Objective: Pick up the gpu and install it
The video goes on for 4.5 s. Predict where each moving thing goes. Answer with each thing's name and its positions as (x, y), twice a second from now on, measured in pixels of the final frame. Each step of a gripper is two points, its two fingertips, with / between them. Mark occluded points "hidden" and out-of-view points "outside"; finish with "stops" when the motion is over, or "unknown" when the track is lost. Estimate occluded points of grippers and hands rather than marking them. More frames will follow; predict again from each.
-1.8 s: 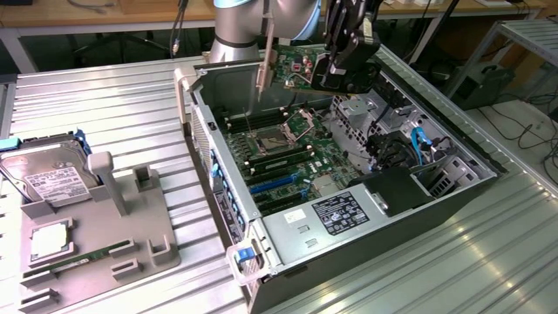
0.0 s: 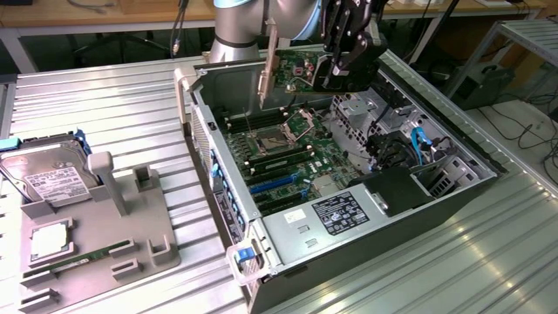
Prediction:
green graphics card with fan: (317, 72) (317, 72) (317, 73) (317, 74) (317, 76) (317, 78) (316, 80) (316, 82) stops
gripper: (326, 78)/(330, 86) (326, 78)/(330, 86) (325, 78)/(331, 86) (325, 81)/(331, 89) (324, 84)/(330, 92) (324, 86)/(330, 94) (323, 88)/(329, 96) stops

